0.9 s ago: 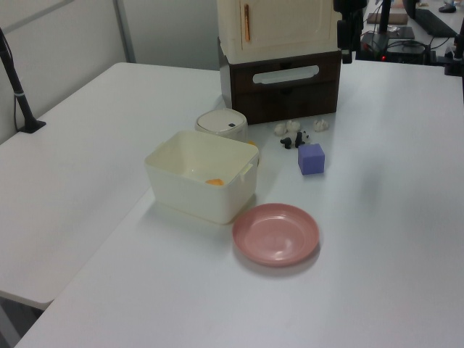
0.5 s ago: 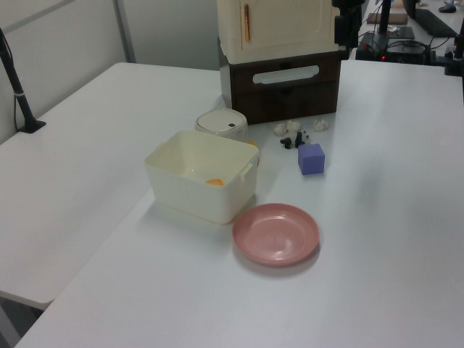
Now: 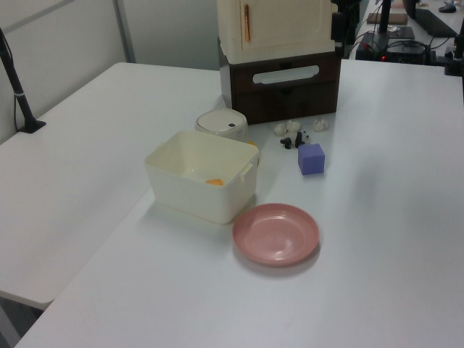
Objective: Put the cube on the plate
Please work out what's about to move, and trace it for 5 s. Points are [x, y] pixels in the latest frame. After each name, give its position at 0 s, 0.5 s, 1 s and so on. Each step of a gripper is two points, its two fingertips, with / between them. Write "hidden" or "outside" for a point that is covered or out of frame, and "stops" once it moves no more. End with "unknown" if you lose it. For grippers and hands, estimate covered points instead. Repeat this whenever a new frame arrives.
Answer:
purple cube: [311, 159] [311, 159] [311, 159] [311, 159] [311, 160] [305, 178] [282, 213] [268, 232] stops
gripper: [350, 45]/[340, 57] [334, 75]/[326, 88] [318, 114]/[315, 130] [310, 140]/[311, 159] [311, 151]/[312, 163] [307, 168]/[302, 180] [288, 192]/[275, 206] [289, 179]/[268, 198] [316, 105]/[305, 124] [335, 68]/[327, 85] [338, 63]/[330, 79]

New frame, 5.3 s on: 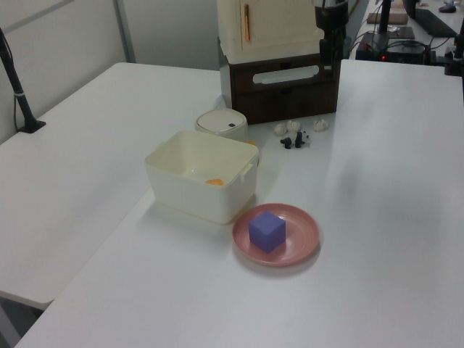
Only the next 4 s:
gripper: [339, 60]/[330, 77] [340, 60]/[331, 76] [340, 60]/[331, 76] [342, 58]/[333, 74] [346, 49]/[336, 65] stops

